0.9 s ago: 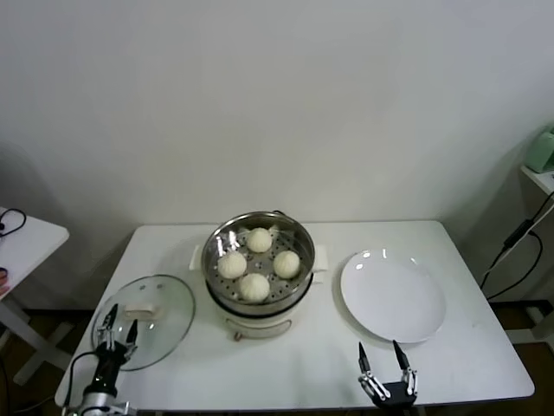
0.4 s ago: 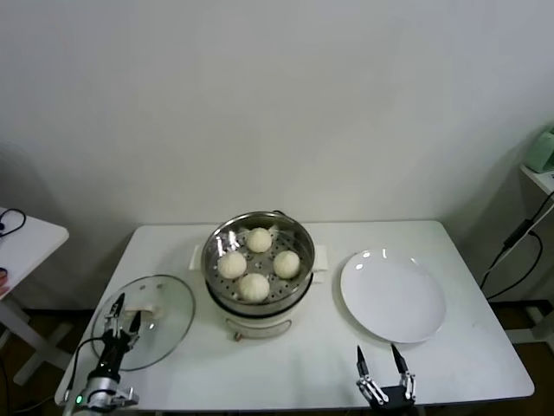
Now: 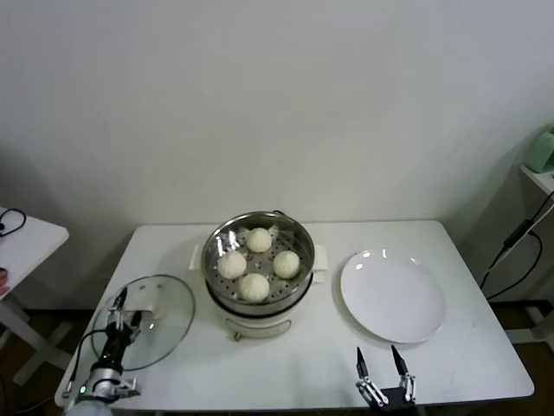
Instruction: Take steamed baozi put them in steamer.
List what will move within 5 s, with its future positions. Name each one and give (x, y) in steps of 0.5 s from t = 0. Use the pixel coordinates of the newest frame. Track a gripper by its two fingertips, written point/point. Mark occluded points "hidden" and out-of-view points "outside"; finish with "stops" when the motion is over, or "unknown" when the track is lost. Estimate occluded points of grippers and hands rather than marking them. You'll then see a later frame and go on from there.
glass lid with white handle: (144, 322) (143, 321) (142, 320) (133, 314) (120, 295) (137, 276) (162, 259) (189, 245) (225, 246) (250, 250) (262, 252)
robot's left gripper: (123, 290)/(138, 307) (130, 292)/(138, 302) (134, 298)/(136, 299) (128, 292)/(129, 294) (111, 273)/(113, 275) (105, 243)/(107, 245) (133, 224)/(135, 227) (177, 216)/(178, 218) (214, 215)/(215, 217) (241, 219)/(242, 221) (255, 221)/(256, 224)
robot's right gripper: (396, 347)/(362, 348) (395, 349)/(361, 349) (397, 349)/(362, 348) (398, 350)/(363, 350) (396, 353)/(361, 353) (392, 356)/(357, 358) (389, 359)/(354, 361) (388, 361)/(352, 364) stops

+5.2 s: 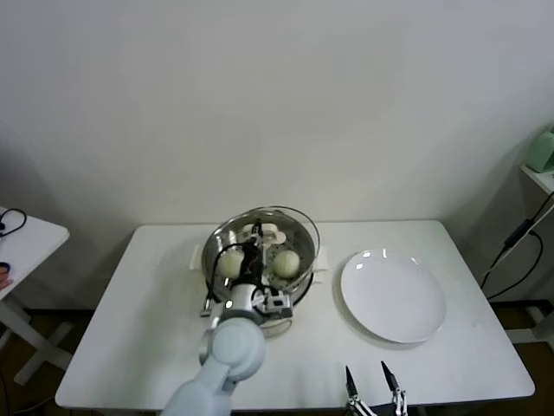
robot's left gripper: (257, 222)/(257, 224) (255, 226)/(256, 228) (254, 227)/(255, 230) (253, 228)/(254, 230) (254, 230)/(255, 232) (251, 221)/(253, 233) (247, 219)/(252, 239) (240, 222)/(247, 245) (223, 226)/(239, 251) (185, 252)/(220, 269) (139, 285)/(176, 287)
robot's right gripper: (386, 363)/(350, 366) (386, 361)/(351, 365) (386, 361)/(351, 364) (387, 361)/(352, 364) (388, 360)/(353, 363) (388, 360)/(352, 363) (387, 360)/(352, 363) (386, 361)/(351, 363) (388, 361)/(353, 363) (395, 360)/(359, 360) (397, 361)/(362, 360)

